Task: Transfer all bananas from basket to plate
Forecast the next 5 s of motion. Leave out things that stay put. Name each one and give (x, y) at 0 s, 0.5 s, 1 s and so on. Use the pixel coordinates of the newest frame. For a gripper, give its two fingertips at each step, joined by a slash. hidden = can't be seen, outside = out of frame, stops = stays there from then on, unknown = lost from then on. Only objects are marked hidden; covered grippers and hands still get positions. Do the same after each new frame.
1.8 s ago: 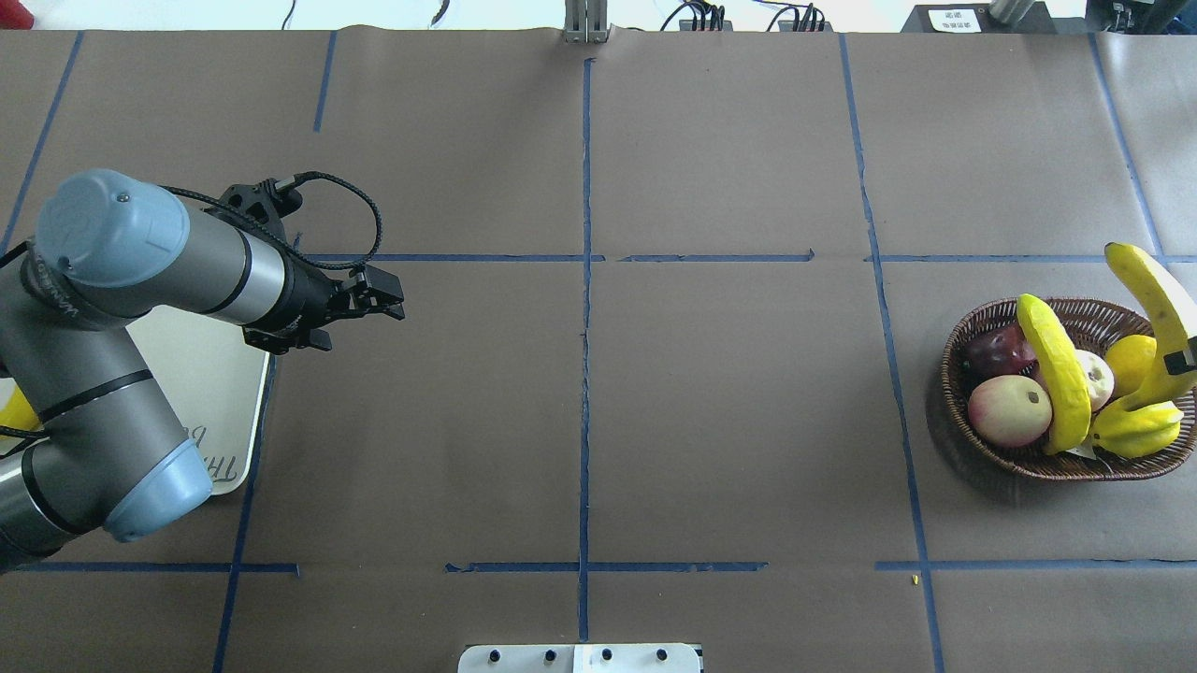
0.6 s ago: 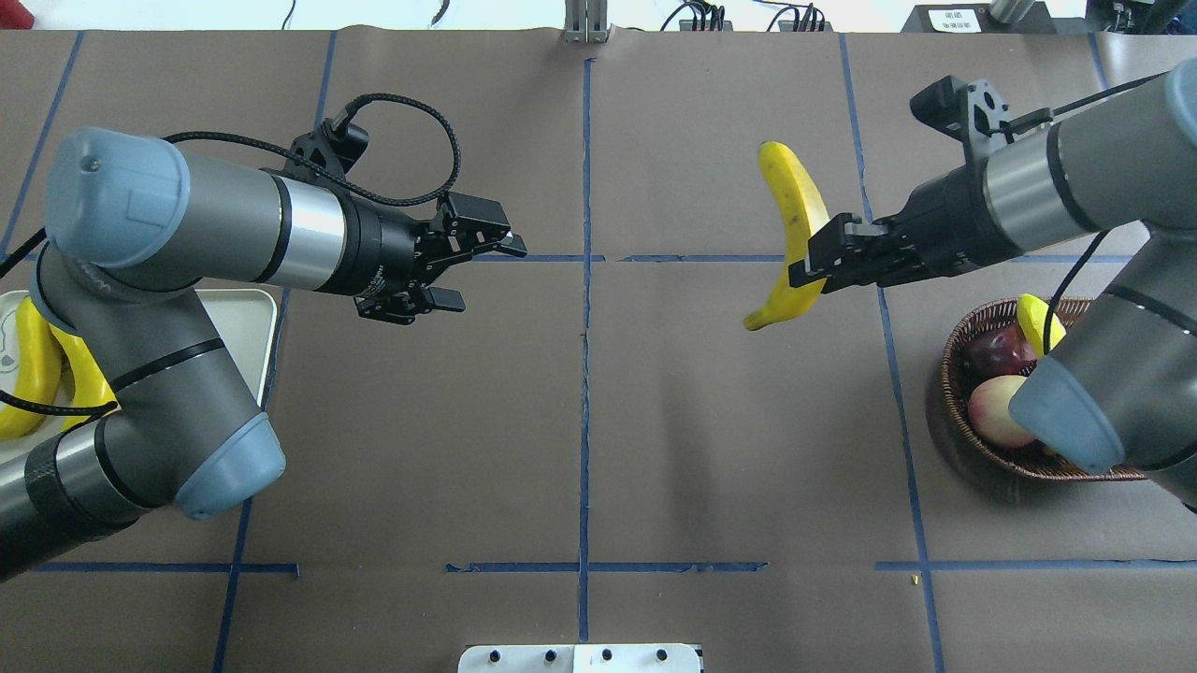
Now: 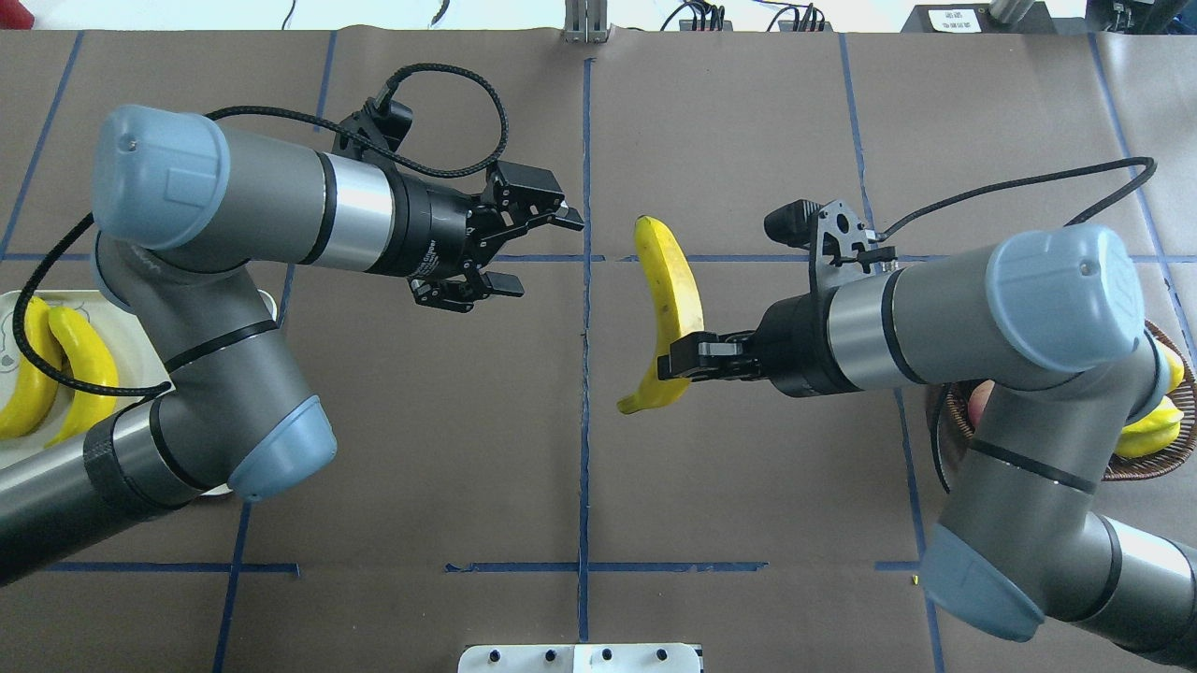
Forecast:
darker yellow banana: (668, 314) (634, 334) (621, 351) (619, 357) (621, 371) (525, 351) (341, 319) (167, 340) (117, 365) (130, 379) (151, 387)
robot's left gripper: (520, 285)/(574, 226) (557, 295)/(612, 235) (583, 329)/(639, 270) (597, 342)/(650, 287) (613, 329)/(633, 308) (574, 308)/(594, 288) (356, 275)/(375, 263) (159, 319)/(181, 311) (120, 333)/(143, 326) (137, 357)/(161, 350) (118, 366)/(178, 348)
robot's right gripper: (662, 366)/(689, 367) (621, 391)/(649, 391) (606, 405)/(635, 404) (605, 408)/(633, 407) (593, 414)/(645, 412) (594, 405)/(668, 403) (654, 368)/(736, 374) (690, 330)/(773, 341) (694, 324)/(777, 336) (701, 326)/(783, 338) (731, 320)/(813, 330)

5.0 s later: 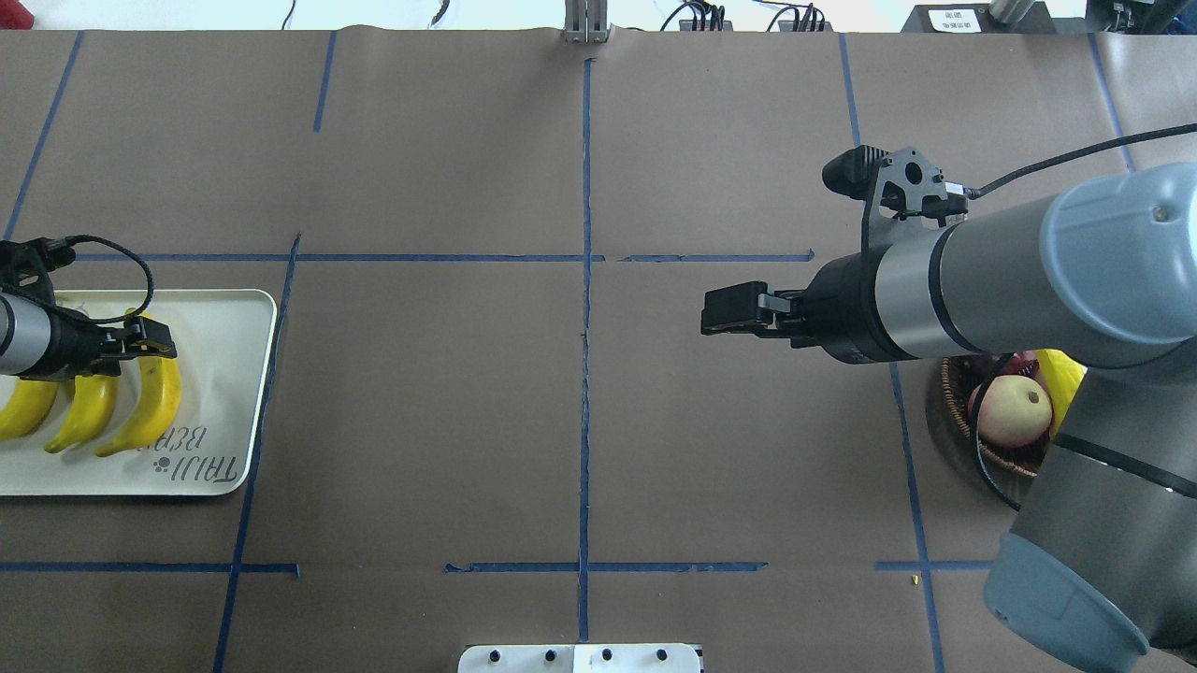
bright yellow banana: (1059, 372) (1059, 372) (1059, 372) (1059, 372) (1059, 372) (1059, 372) (1065, 369) (1101, 345) (1055, 296) (924, 290) (763, 311)
robot's left gripper: (118, 366)/(180, 347) (192, 347)/(260, 319) (289, 338)/(357, 304) (307, 340)/(376, 306) (315, 342)/(383, 308) (325, 345)/(394, 312) (329, 345)/(397, 312) (329, 345)/(398, 312) (333, 344)/(401, 311) (384, 343)/(447, 305) (471, 330)/(520, 279)
robot's right gripper: (735, 321)/(816, 330) (903, 348)/(978, 347) (1003, 346)/(1076, 347) (1047, 368)/(1126, 359) (1050, 381)/(1127, 371) (1037, 399)/(1112, 388) (1055, 403)/(1093, 397) (1089, 379)/(1119, 376) (1063, 345)/(1093, 344) (875, 289)/(901, 296) (742, 344)/(763, 351)

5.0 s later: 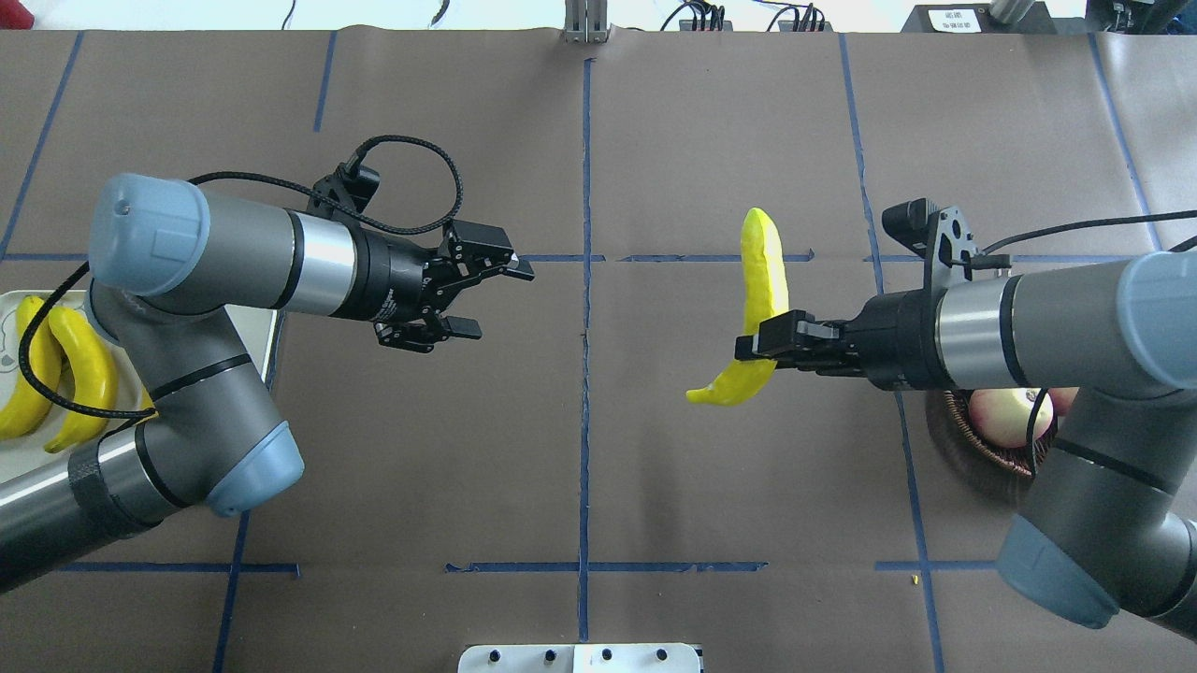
bright yellow banana: (757, 312) (672, 360) (619, 383) (594, 387) (599, 394) (604, 392) (529, 344) (395, 329) (241, 348) (222, 374) (211, 380)
robot's left gripper: (474, 329)/(523, 277) (543, 312)/(593, 250) (557, 331)/(607, 272) (579, 360)/(631, 304) (600, 351)/(626, 325) (602, 339)/(621, 320) (544, 289)/(562, 270) (375, 263)/(396, 250) (232, 311)/(255, 301) (205, 333)/(230, 321) (160, 331)/(232, 306)
robot's right gripper: (739, 347)/(760, 354) (654, 407)/(677, 411) (591, 425)/(615, 428) (571, 422)/(596, 425) (571, 424)/(597, 428) (557, 419)/(619, 429) (576, 401)/(651, 415) (651, 336)/(729, 360) (742, 289)/(823, 304) (807, 260)/(890, 268) (912, 225)/(1000, 225)

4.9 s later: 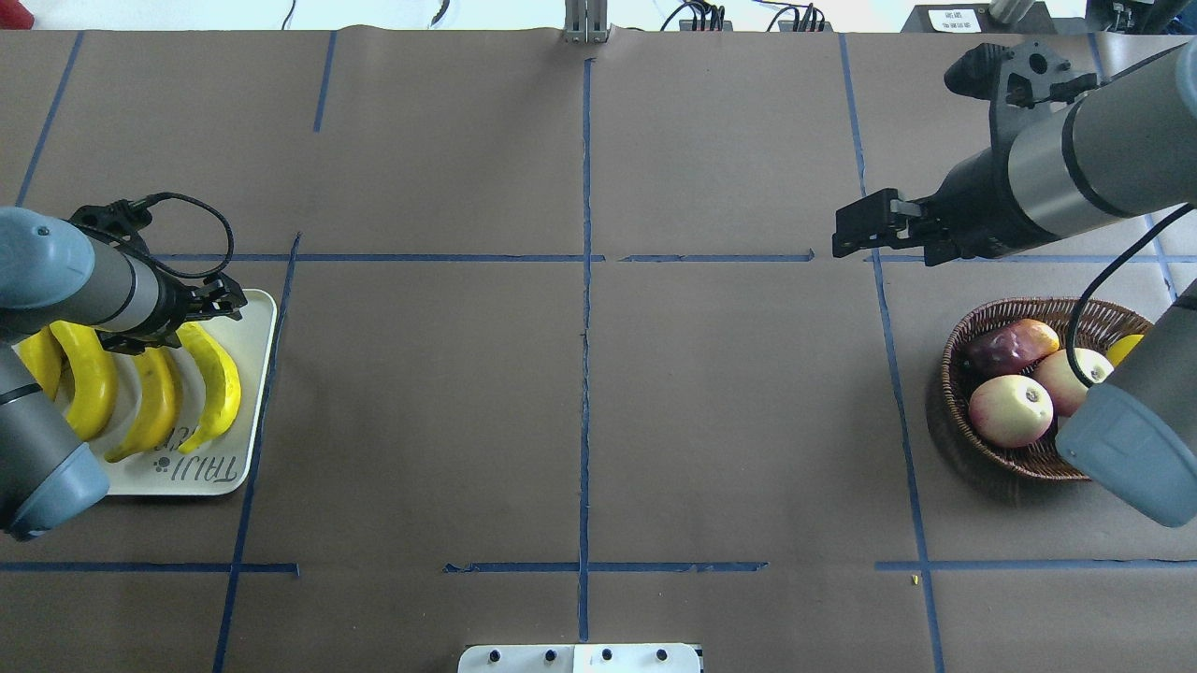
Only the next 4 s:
robot's left gripper: (170, 336)/(234, 311) (76, 272)/(157, 259) outside outside outside outside outside stops
robot's right gripper: (878, 234)/(964, 238) (1052, 204)/(1139, 193) outside outside outside outside outside outside outside

